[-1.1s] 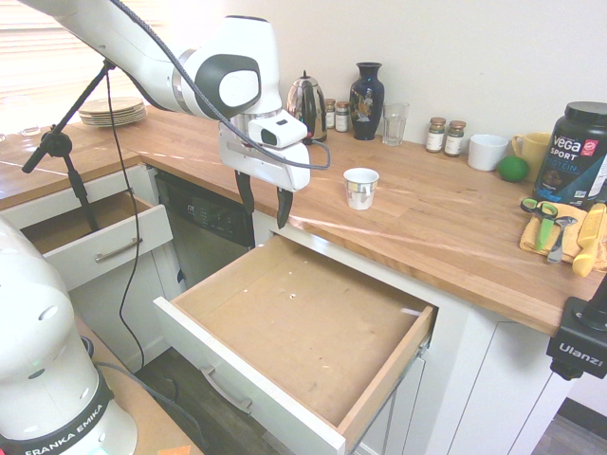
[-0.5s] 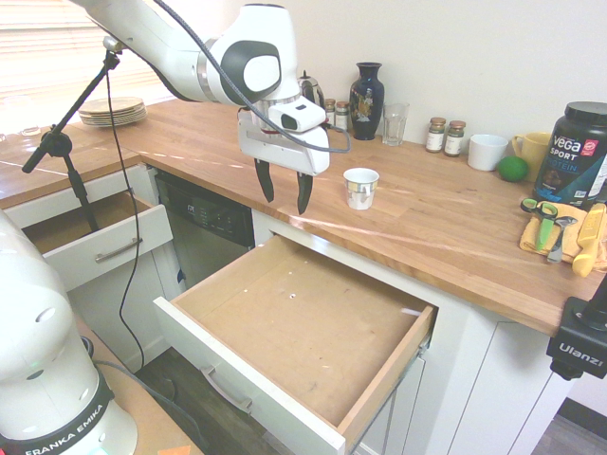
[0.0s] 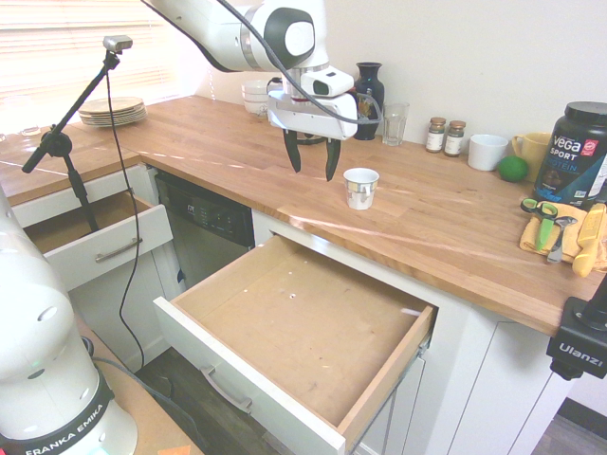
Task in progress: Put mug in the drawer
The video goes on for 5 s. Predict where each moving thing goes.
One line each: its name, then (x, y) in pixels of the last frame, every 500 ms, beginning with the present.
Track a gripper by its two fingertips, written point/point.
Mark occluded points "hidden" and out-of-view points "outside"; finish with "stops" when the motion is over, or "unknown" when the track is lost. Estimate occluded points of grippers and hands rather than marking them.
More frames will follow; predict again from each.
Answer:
white patterned mug: (360, 188) (360, 188) (360, 188) (360, 188) (360, 188) (360, 188) (359, 188) (358, 187) (358, 187) (346, 186) (334, 185)
gripper: (331, 177)/(302, 169) (351, 163)/(324, 156) (360, 160)/(334, 153) (359, 179)/(334, 171) (360, 196)/(335, 187) (359, 196)/(337, 187) (353, 195)/(342, 190) (350, 193)/(348, 192) (349, 191)/(349, 191) (339, 174)/(339, 174) (326, 165)/(326, 165)

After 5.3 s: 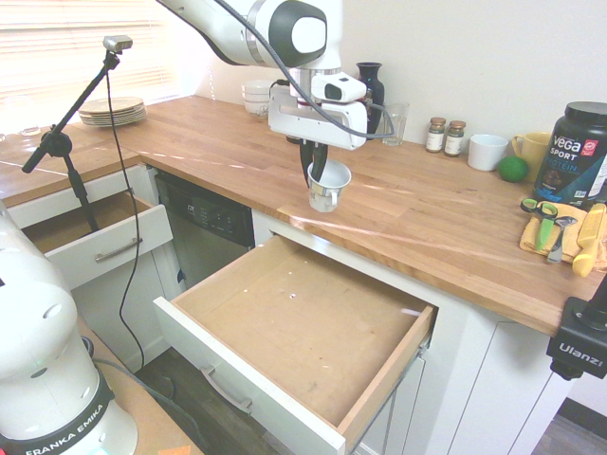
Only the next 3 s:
white patterned mug: (327, 185) (309, 238) (303, 276) (306, 319) (304, 330) stops
gripper: (315, 184)/(315, 184) (296, 235)/(296, 235) (291, 294)/(291, 294) (293, 320)/(293, 320) (293, 322)/(293, 322) (297, 324)/(288, 318) (303, 301)/(286, 291)

